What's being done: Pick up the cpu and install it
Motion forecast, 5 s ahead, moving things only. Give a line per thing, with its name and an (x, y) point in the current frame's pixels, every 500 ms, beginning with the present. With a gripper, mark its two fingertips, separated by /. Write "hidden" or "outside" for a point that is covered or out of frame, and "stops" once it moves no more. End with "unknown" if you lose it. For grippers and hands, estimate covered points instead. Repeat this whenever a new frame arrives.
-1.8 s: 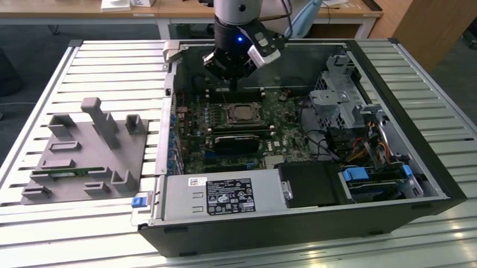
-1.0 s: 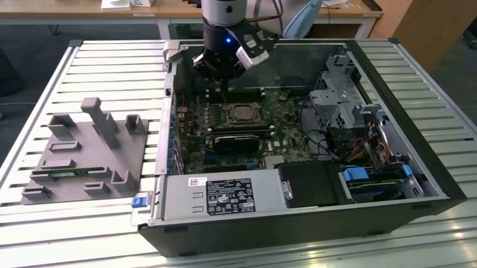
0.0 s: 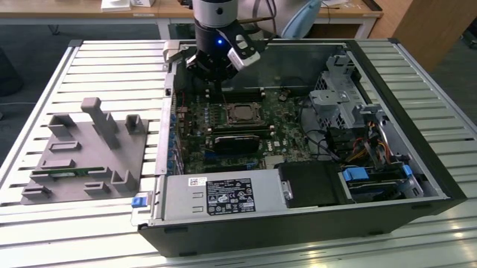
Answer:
metal CPU socket lever: (224, 98) (224, 98) (224, 98) (224, 98) (224, 98) (225, 98) (225, 97) (227, 97) (231, 97) (235, 98) (239, 98)
gripper: (218, 96)/(218, 96) (216, 95)/(216, 95) (216, 94)/(216, 94) (216, 93)/(216, 93) (217, 93)/(217, 93) (218, 93)/(218, 93) (219, 93)/(219, 93) (222, 93)/(222, 93) (227, 93)/(226, 93) (230, 93)/(230, 93) (231, 93)/(230, 93)

